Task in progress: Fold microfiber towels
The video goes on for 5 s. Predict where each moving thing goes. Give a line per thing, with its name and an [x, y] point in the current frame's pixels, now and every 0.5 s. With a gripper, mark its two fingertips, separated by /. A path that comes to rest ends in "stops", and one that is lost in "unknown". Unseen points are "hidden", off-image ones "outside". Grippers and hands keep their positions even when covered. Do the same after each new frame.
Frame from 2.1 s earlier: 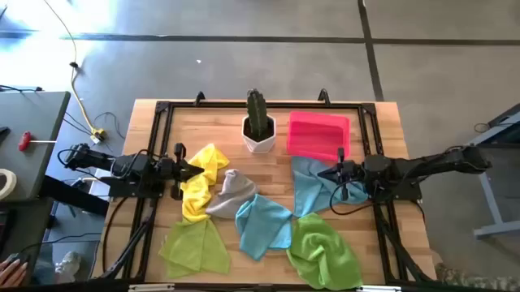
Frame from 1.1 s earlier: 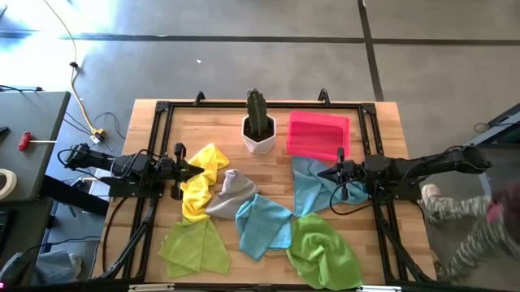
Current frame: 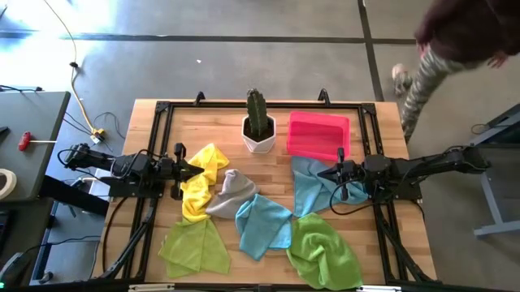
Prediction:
robot's left gripper: [204, 171]/[204, 171] [204, 171]/[204, 171] [204, 171]/[204, 171] [204, 171]/[204, 171] [203, 169]/[203, 169] [203, 169]/[203, 169] [202, 163]/[202, 163] [199, 161]/[199, 161] [214, 166]/[214, 166] [223, 182]/[223, 182] [198, 173]/[198, 173]
robot's right gripper: [317, 174]/[317, 174] [317, 174]/[317, 174] [317, 174]/[317, 174] [317, 174]/[317, 174] [317, 171]/[317, 171] [318, 171]/[318, 171] [318, 164]/[318, 164] [320, 157]/[320, 157] [306, 149]/[306, 149] [294, 174]/[294, 174] [291, 191]/[291, 191]

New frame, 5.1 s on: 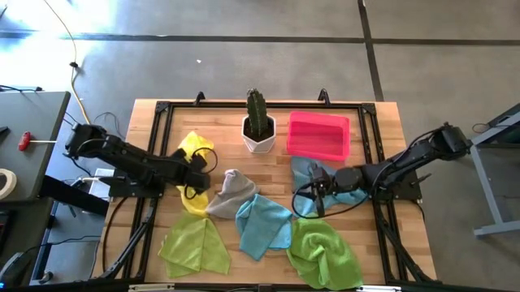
yellow towel: [194, 172] [189, 170] [191, 168] [194, 163] [198, 150] [198, 146] [195, 142] [191, 138] stops
gray towel: [232, 195] [232, 195] [232, 195] [232, 195] [232, 195] [232, 196] [227, 198] [210, 195] [200, 189] [196, 185] [196, 184]
robot's left gripper: [198, 166]/[198, 166] [200, 140]/[200, 140] [200, 181]/[200, 181] [190, 168]/[190, 168] [206, 139]/[206, 139] [232, 182]/[232, 182] [224, 197]/[224, 197] [203, 192]/[203, 192] [184, 178]/[184, 178] [220, 175]/[220, 175] [242, 194]/[242, 194]
robot's right gripper: [292, 193]/[292, 193] [292, 194]/[292, 194] [293, 195]/[293, 195] [293, 190]/[293, 190] [293, 190]/[293, 190] [293, 195]/[293, 195] [294, 202]/[294, 202] [297, 203]/[297, 203] [296, 196]/[296, 196] [297, 185]/[297, 185] [323, 191]/[323, 191]

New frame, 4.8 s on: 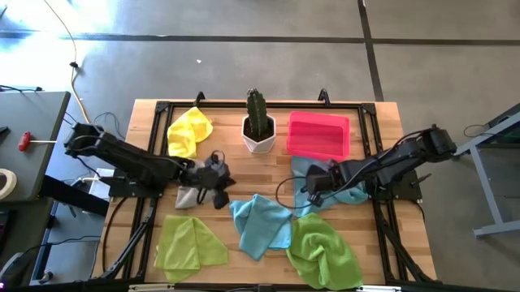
green towel: [323, 253] [323, 253] [324, 253] [324, 254] [342, 258] [350, 257] [354, 255] stops
blue towel: [323, 186] [340, 199] [343, 202] [346, 205] [351, 210] [353, 211] stops
robot's left gripper: [237, 185]/[237, 185] [242, 205]/[242, 205] [246, 208]/[246, 208] [247, 219]/[247, 219] [244, 226]/[244, 226] [245, 227]/[245, 227] [247, 229]/[246, 231] [245, 238]/[243, 247] [243, 248]/[238, 257] [243, 248]/[238, 256] [240, 252]/[235, 261]
robot's right gripper: [316, 184]/[316, 184] [346, 209]/[346, 209] [352, 217]/[352, 217] [307, 243]/[307, 243] [332, 251]/[332, 251] [369, 239]/[369, 239] [304, 231]/[304, 231] [281, 232]/[281, 227] [272, 241]/[270, 234] [265, 251]/[262, 245] [259, 252]/[255, 245]

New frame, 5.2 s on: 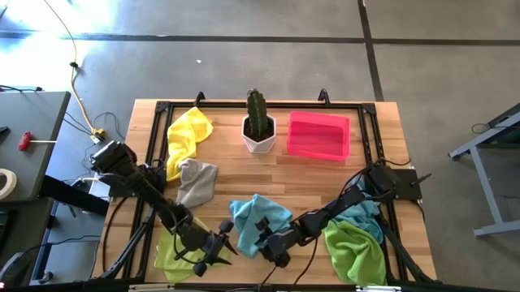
blue towel: [261, 225] [260, 223] [260, 221] [258, 218] [258, 214] [261, 213] [264, 214] [265, 216] [264, 217] [264, 219] [259, 221]
robot's left gripper: [237, 257]/[231, 265] [241, 244]/[237, 253] [244, 218]/[246, 227] [244, 196]/[249, 204] [241, 198]/[245, 206] [239, 198]/[243, 205] [244, 198]/[247, 206] [248, 202]/[250, 208] [249, 214]/[249, 215] [240, 232]/[240, 232] [232, 233]/[232, 233]
robot's right gripper: [258, 249]/[256, 245] [253, 246]/[253, 246] [251, 214]/[251, 213] [250, 194]/[250, 194] [256, 187]/[256, 187] [262, 190]/[262, 190] [269, 192]/[269, 192] [270, 194]/[270, 194] [278, 193]/[278, 193] [278, 210]/[278, 210] [263, 227]/[263, 227]

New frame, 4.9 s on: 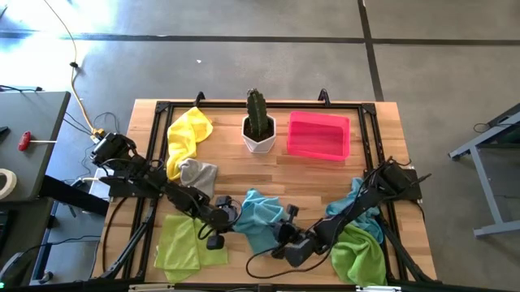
blue towel: [261, 221] [253, 225] [249, 230] [248, 232] [251, 234] stops
robot's left gripper: [233, 231]/[233, 231] [228, 239]/[228, 239] [230, 252]/[230, 253] [238, 258]/[238, 258] [234, 258]/[234, 258] [233, 255]/[233, 255] [227, 259]/[227, 259] [224, 243]/[224, 243] [225, 239]/[225, 239] [226, 233]/[226, 233] [227, 232]/[227, 232]
robot's right gripper: [265, 224]/[265, 224] [258, 240]/[259, 234] [249, 228]/[251, 218] [244, 234]/[245, 223] [256, 225]/[258, 215] [276, 202]/[279, 193] [267, 219]/[268, 209] [255, 212]/[252, 202] [253, 205]/[248, 197] [255, 202]/[251, 195] [257, 205]/[253, 198]

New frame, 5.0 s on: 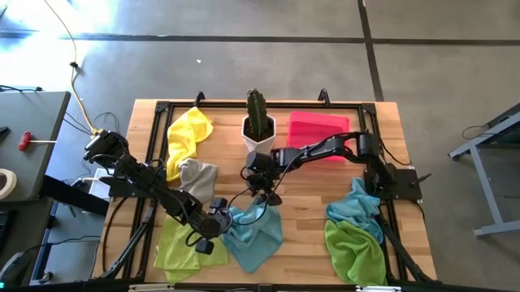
blue towel: [253, 234] [253, 234] [253, 236] [252, 229] [253, 220] [260, 203] [267, 186] [266, 161] [277, 172] [271, 148] [267, 152]
robot's left gripper: [227, 232]/[227, 232] [227, 232]/[227, 232] [227, 231]/[227, 231] [224, 222]/[224, 222] [225, 192]/[225, 192] [228, 156]/[228, 156] [229, 161]/[229, 161] [225, 128]/[225, 128] [231, 151]/[231, 151] [233, 125]/[233, 125] [239, 205]/[239, 205]
robot's right gripper: [257, 205]/[253, 198] [260, 207]/[257, 202] [261, 209]/[261, 209] [270, 207]/[270, 207] [279, 187]/[279, 187] [293, 161]/[293, 161] [294, 166]/[294, 166] [300, 140]/[300, 140] [303, 145]/[303, 145] [308, 126]/[308, 126] [308, 196]/[308, 196]

